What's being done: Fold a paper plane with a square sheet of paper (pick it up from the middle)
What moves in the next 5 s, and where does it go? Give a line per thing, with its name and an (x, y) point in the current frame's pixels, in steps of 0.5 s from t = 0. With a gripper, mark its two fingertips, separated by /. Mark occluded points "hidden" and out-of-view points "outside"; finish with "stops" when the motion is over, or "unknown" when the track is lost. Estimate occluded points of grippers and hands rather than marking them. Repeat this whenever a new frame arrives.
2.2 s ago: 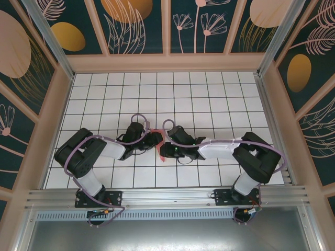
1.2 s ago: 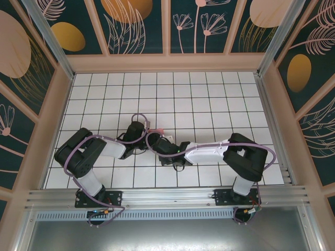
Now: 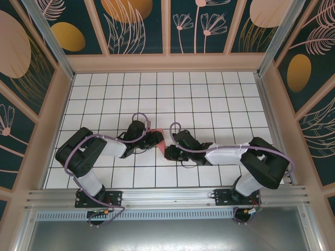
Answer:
robot's right gripper: (165, 154)/(167, 154) (166, 155)/(167, 155) (167, 157)/(168, 157) (167, 153)/(170, 154) (166, 154)/(167, 155) (166, 155)/(168, 155) (162, 150)/(162, 150) (162, 153)/(162, 153) (164, 155)/(164, 156) (165, 157)/(165, 157) (166, 161)/(166, 161)

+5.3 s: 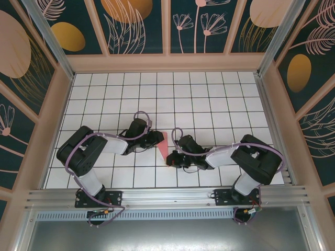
robot's left gripper: (161, 141)/(164, 138) (161, 141)/(164, 139) (161, 141)/(164, 138) (159, 131)/(165, 128) (162, 135)/(167, 132) (158, 136)/(162, 133) (148, 127)/(153, 125) (150, 120)/(153, 118) (158, 142)/(161, 141) stops
robot's right gripper: (167, 163)/(167, 163) (165, 163)/(166, 163) (164, 158)/(165, 158) (163, 159)/(164, 159) (163, 159)/(163, 159) (162, 159)/(163, 159) (162, 158)/(162, 159) (161, 158)/(162, 158) (161, 158)/(161, 158) (161, 159)/(162, 159) (162, 164)/(163, 164)

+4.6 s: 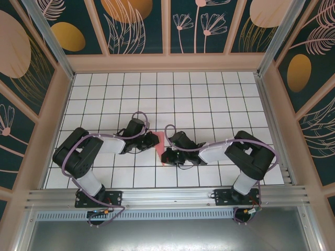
robot's left gripper: (157, 143)/(159, 142) (157, 143)/(159, 142) (157, 143)/(159, 142) (157, 143)/(159, 142) (157, 143)/(158, 142) (157, 143)/(159, 142) (157, 143)/(159, 142) (157, 143)/(159, 142) (157, 143)/(159, 142) (156, 135)/(161, 133) (157, 137)/(161, 136)
robot's right gripper: (162, 160)/(162, 160) (162, 164)/(162, 164) (161, 164)/(162, 164) (160, 167)/(161, 167) (164, 172)/(165, 172) (156, 156)/(157, 156) (159, 165)/(160, 165) (162, 170)/(163, 170) (158, 158)/(159, 159) stops

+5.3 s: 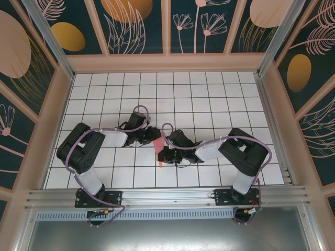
robot's left gripper: (156, 137)/(160, 135) (148, 127)/(152, 125) (151, 123)/(153, 121) (159, 136)/(161, 134) (158, 137)/(160, 136) (158, 137)/(160, 136) (158, 137)/(160, 136) (158, 137)/(160, 136) (157, 133)/(159, 131) (159, 142)/(161, 141) (153, 138)/(156, 136)
robot's right gripper: (158, 160)/(159, 160) (159, 161)/(159, 161) (159, 160)/(159, 161) (161, 160)/(162, 160) (160, 156)/(160, 156) (163, 162)/(164, 162) (168, 166)/(169, 166) (161, 156)/(162, 156) stops

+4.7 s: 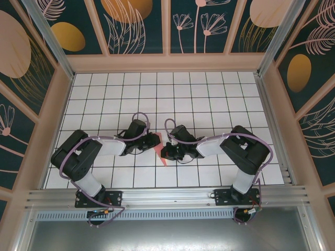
robot's left gripper: (157, 142)/(159, 141) (148, 134)/(152, 132) (145, 127)/(148, 125) (154, 140)/(156, 138) (153, 139)/(156, 138) (153, 139)/(155, 138) (153, 137)/(156, 135) (140, 130)/(147, 128) (152, 140)/(163, 138) (148, 142)/(160, 141) (146, 142)/(152, 141)
robot's right gripper: (161, 156)/(161, 156) (161, 156)/(161, 156) (161, 156)/(161, 156) (159, 154)/(159, 154) (153, 150)/(153, 150) (160, 160)/(161, 160) (168, 153)/(171, 154) (179, 142)/(186, 145) (186, 144)/(193, 148) (183, 144)/(191, 148) (172, 144)/(180, 147)

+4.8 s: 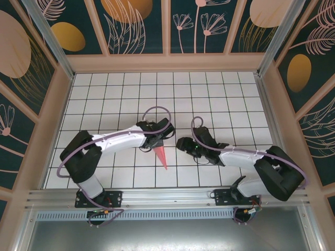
pink folded paper: (159, 147) (159, 148) (159, 149) (159, 149) (160, 148) (163, 141) (166, 135) stops
robot's left gripper: (146, 142)/(155, 140) (145, 144)/(149, 144) (145, 144)/(148, 144) (145, 144)/(148, 144) (145, 144)/(148, 144) (145, 144)/(148, 143) (134, 135)/(139, 133) (127, 138)/(133, 135) stops
robot's right gripper: (178, 144)/(185, 148) (164, 146)/(171, 149) (158, 149)/(164, 150) (155, 152)/(162, 152) (156, 152)/(160, 152) (159, 153)/(159, 153) (167, 134)/(167, 134) (168, 134)/(170, 134) (166, 135)/(172, 135) stops

